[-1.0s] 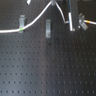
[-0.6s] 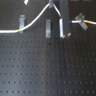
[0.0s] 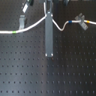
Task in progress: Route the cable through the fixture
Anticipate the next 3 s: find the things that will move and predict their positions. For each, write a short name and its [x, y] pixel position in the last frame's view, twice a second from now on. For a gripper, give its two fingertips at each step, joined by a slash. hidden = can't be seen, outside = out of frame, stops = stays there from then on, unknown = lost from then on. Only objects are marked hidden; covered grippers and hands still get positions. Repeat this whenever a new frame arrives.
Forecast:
white cable with colored bands: [47, 17] [47, 17] [47, 19] [47, 19] [48, 22] stops
robot gripper: [48, 19]/[48, 16] [43, 18]/[43, 16] [42, 20]/[42, 18] [41, 23]/[42, 20] [43, 24]/[43, 22] [43, 26]/[44, 23] [43, 26]/[44, 23]

